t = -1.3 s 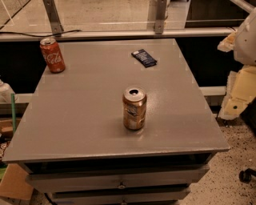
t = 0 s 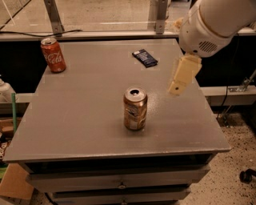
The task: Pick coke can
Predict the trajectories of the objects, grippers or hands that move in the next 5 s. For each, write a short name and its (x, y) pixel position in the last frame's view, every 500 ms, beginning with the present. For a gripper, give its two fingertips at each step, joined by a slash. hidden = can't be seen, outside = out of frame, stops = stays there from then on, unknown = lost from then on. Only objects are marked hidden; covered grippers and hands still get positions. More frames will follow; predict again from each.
robot gripper: (173, 93)/(173, 26) (148, 79)/(145, 12) (125, 69)/(120, 6) (113, 67)/(110, 7) (105, 69)/(103, 9) (88, 73)/(92, 19) (72, 72)/(82, 25) (61, 74)/(72, 32) (52, 75)/(62, 39) (45, 70)/(54, 44) (43, 66)/(52, 45)

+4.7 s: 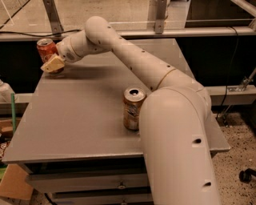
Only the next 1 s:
red Coca-Cola can: (50, 56) (51, 52) (51, 48)
robot gripper: (43, 69)/(52, 46) (43, 64)/(52, 44) (44, 59)/(52, 42)

